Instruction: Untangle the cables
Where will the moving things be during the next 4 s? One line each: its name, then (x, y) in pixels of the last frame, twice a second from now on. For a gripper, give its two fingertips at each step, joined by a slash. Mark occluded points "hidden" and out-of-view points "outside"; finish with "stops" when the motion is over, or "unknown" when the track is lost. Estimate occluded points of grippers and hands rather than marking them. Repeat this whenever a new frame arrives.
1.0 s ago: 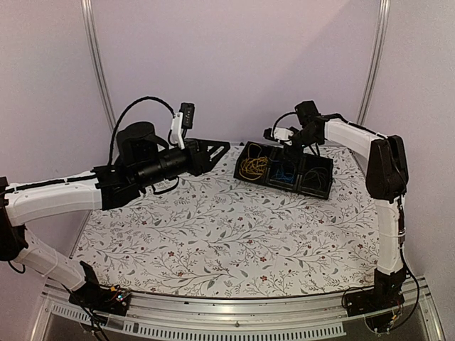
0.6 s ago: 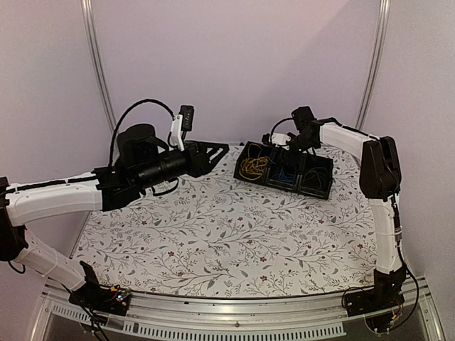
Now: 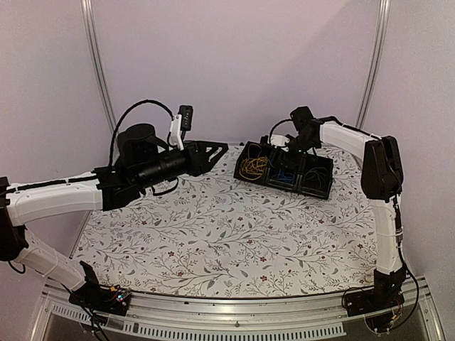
robot's left gripper: (217, 146)/(226, 146) (217, 147)/(226, 147) (216, 147)/(225, 147) (215, 149)/(224, 148) (214, 153)/(223, 152) (214, 153)/(223, 152) (215, 156)/(224, 154) (218, 161)/(227, 160) (216, 160)/(225, 158)
robot's right gripper: (276, 167)/(278, 154) (276, 171)/(278, 159) (275, 163)/(278, 152) (276, 176)/(278, 165) (277, 170)/(277, 169) (289, 145)/(289, 144) (295, 151)/(295, 150) (292, 162)/(293, 162) (280, 174)/(283, 168)

